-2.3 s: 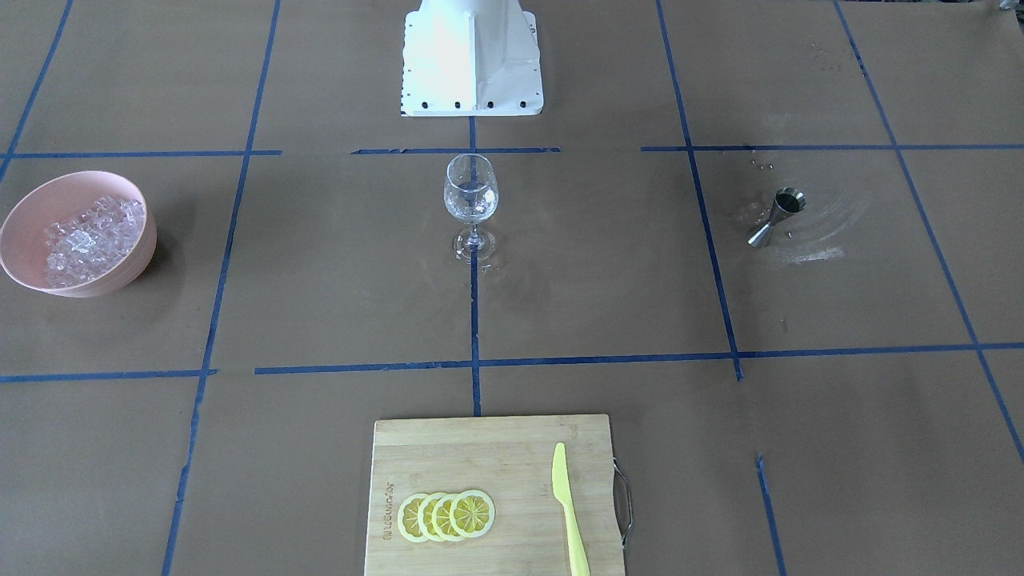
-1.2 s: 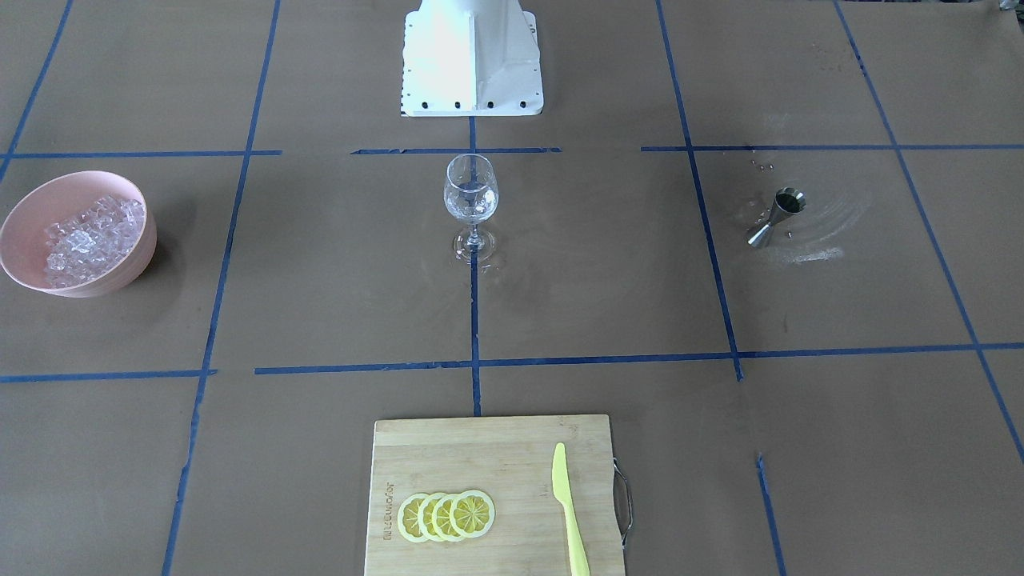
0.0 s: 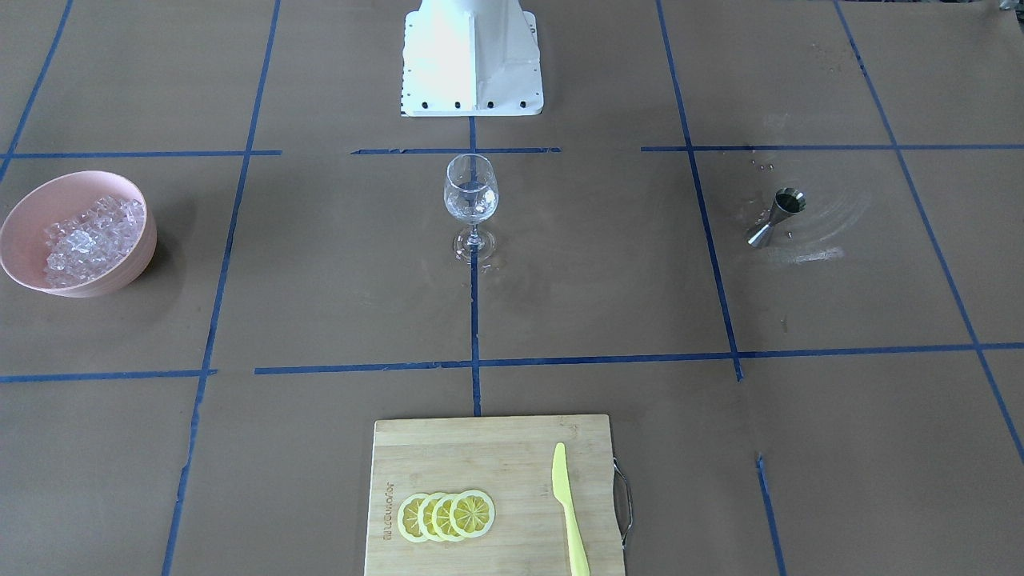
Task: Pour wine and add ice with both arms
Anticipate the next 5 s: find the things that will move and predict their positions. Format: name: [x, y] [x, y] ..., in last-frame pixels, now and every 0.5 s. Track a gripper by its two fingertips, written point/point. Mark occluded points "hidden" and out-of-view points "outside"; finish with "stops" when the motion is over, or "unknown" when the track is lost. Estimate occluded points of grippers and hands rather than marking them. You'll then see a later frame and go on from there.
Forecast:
robot's left gripper: outside [974, 261]/[914, 236] [884, 232]/[829, 206] [859, 208]/[806, 178] [845, 205]/[794, 175] [828, 203]/[778, 175] [821, 205]/[770, 180] [813, 205]/[761, 185] [808, 210]/[755, 194] [809, 220]/[756, 210] [810, 229]/[757, 221]

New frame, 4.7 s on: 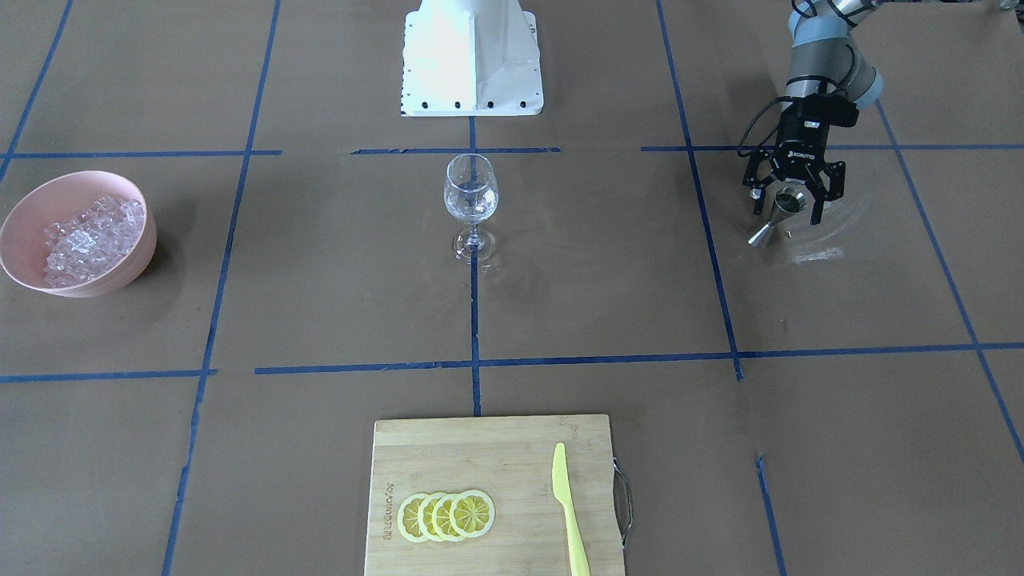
steel jigger: [776, 216] [776, 216] [776, 216] [776, 216] [776, 216] [777, 216] [746, 211] [685, 201] [625, 192] [577, 184] [544, 180]
robot's left gripper: [813, 224]/[759, 214] [807, 230]/[754, 222] [799, 233]/[755, 226] [791, 235]/[758, 229] [787, 236]/[762, 231] [780, 235]/[767, 233] [773, 231]/[761, 228] [712, 217]/[699, 213] [633, 212]/[621, 207] [566, 212]/[555, 205] [540, 204]/[529, 197]

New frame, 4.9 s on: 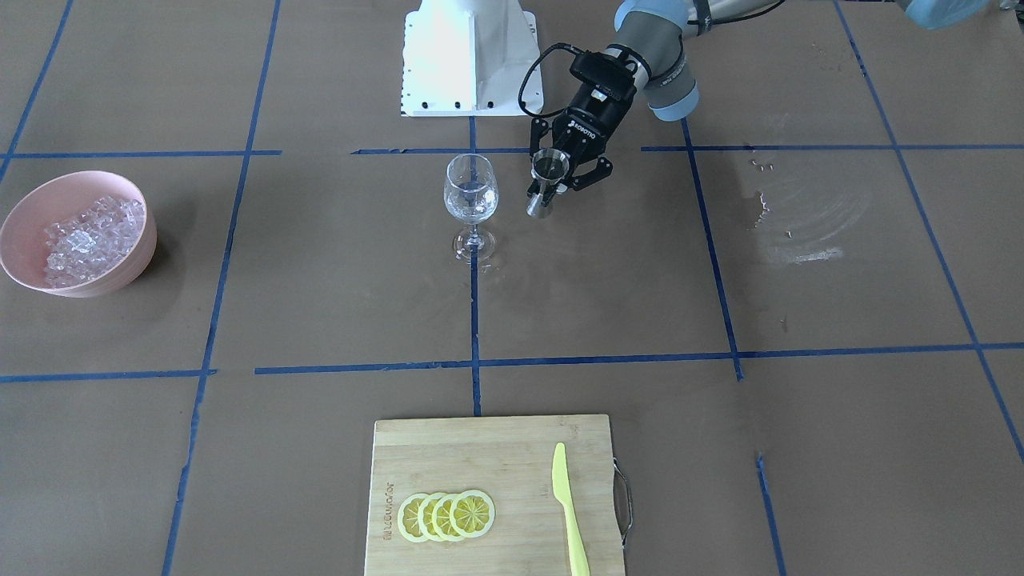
steel jigger: [546, 179] [537, 188] [531, 188] [525, 187] [519, 186] [520, 185] [522, 185] [522, 185] [524, 184] [525, 182] [559, 186]
robot's left gripper: [542, 204]/[530, 197] [538, 213]/[526, 207] [529, 207]/[518, 202] [525, 208]/[515, 204] [522, 206]/[514, 203] [521, 202]/[516, 200] [522, 202]/[519, 200] [522, 203]/[523, 201] [520, 202]/[522, 200] [522, 199]/[523, 197] [554, 207]/[548, 204]

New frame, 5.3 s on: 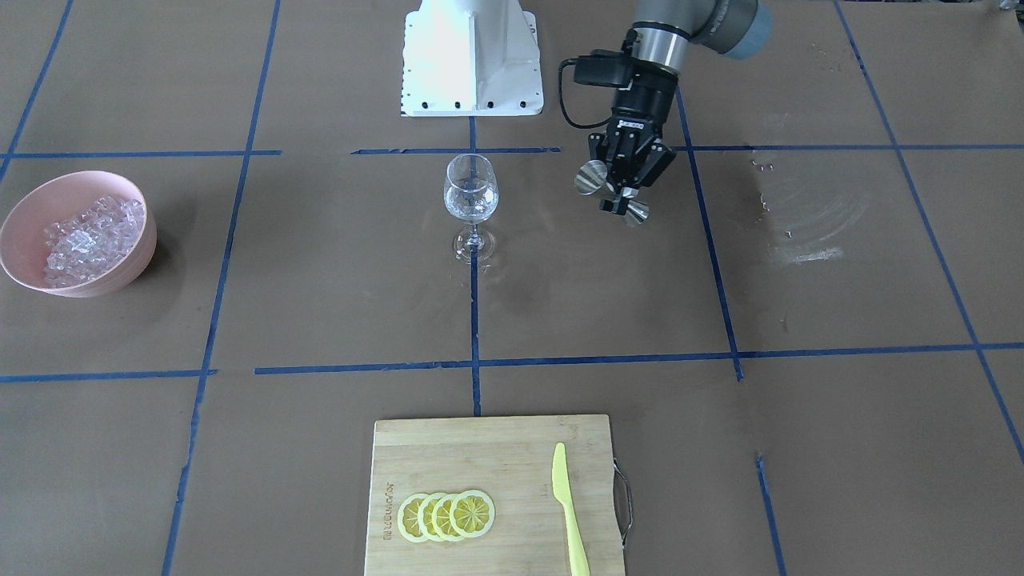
steel jigger: [611, 194] [701, 195] [783, 197] [795, 199] [794, 207] [788, 217] [779, 222] [774, 222] stops
robot's left gripper: [620, 215]/[609, 211] [742, 212]/[729, 208] [783, 221]/[770, 218] [794, 220]/[781, 216] [791, 230]/[778, 226] [783, 239]/[771, 236] [775, 242]/[763, 239] [770, 242]/[758, 239] [769, 242]/[757, 239] [770, 241]/[751, 236] [779, 237]/[739, 226]

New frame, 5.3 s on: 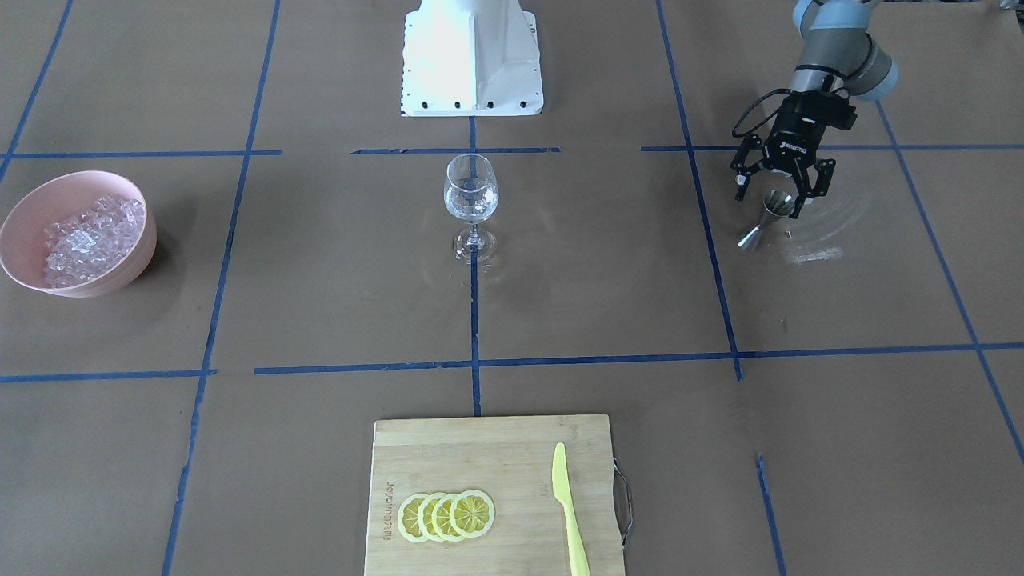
robot's left gripper: [790, 219]/[740, 202] [803, 195]/[754, 174] [873, 183]/[818, 166] [918, 189]/[863, 173] [927, 189]/[873, 174] stops
robot's right gripper: outside outside [20, 266]/outside [102, 253]/[53, 253] [78, 235]/[36, 225] [99, 246]/[66, 233] [98, 247]/[72, 236] [90, 244]/[72, 236] [93, 245]/[63, 233] [87, 252]/[57, 239] [81, 253]/[54, 242]

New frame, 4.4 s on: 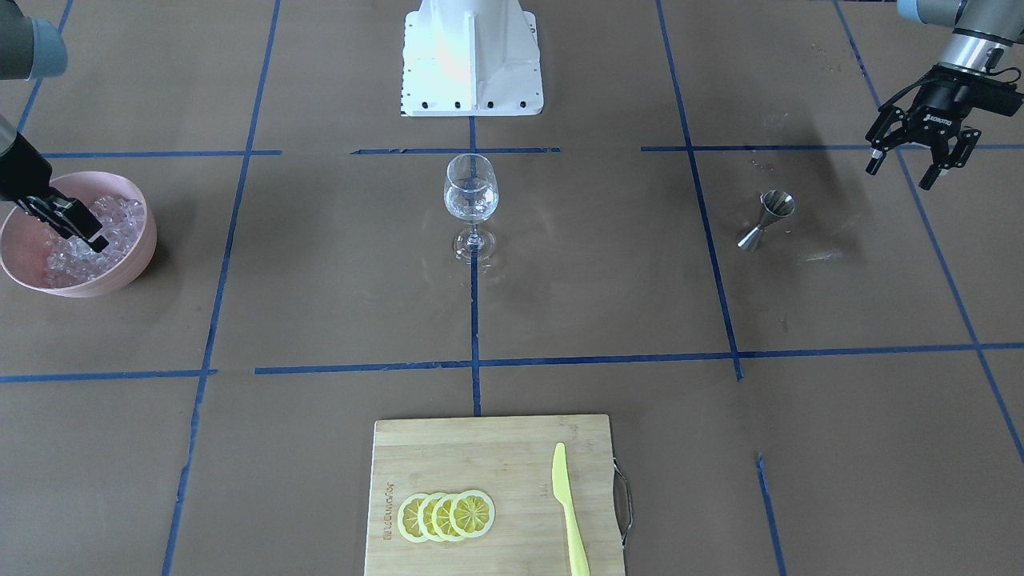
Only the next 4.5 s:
clear ice cube: [80, 243] [80, 243] [80, 243] [94, 237] [119, 224] [183, 206] [319, 178] [454, 151] [470, 170] [470, 197]
robot's left gripper: [922, 188]/[872, 174] [921, 188]/[872, 174] [921, 188]/[872, 174] [922, 187]/[872, 173] [921, 186]/[871, 171] [912, 178]/[865, 159] [933, 180]/[884, 161] stops
robot's right gripper: [90, 250]/[59, 237] [82, 253]/[53, 241] [77, 253]/[57, 245] [71, 250]/[57, 244] [65, 225]/[51, 221] [219, 202]/[202, 200] [441, 151]/[421, 149] [484, 149]/[463, 148] [486, 153]/[458, 151] [466, 165]/[419, 160]

